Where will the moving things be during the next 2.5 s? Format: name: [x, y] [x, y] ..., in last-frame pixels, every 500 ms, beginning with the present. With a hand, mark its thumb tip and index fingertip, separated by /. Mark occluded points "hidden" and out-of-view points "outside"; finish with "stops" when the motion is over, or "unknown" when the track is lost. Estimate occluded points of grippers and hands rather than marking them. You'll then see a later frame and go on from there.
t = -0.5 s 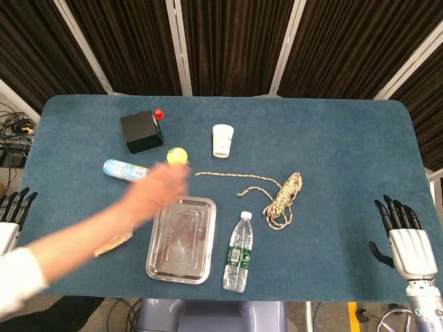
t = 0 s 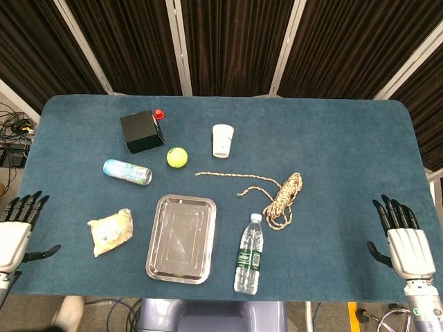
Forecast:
pale yellow snack packet: [111, 232] [111, 232] [112, 230] [125, 225] [165, 226] [193, 232]
left robot hand: [60, 246]/[48, 196] [93, 250]/[95, 203] [114, 243]/[112, 208] [132, 232]/[124, 207] [157, 232]/[154, 198] [161, 237]/[167, 190]

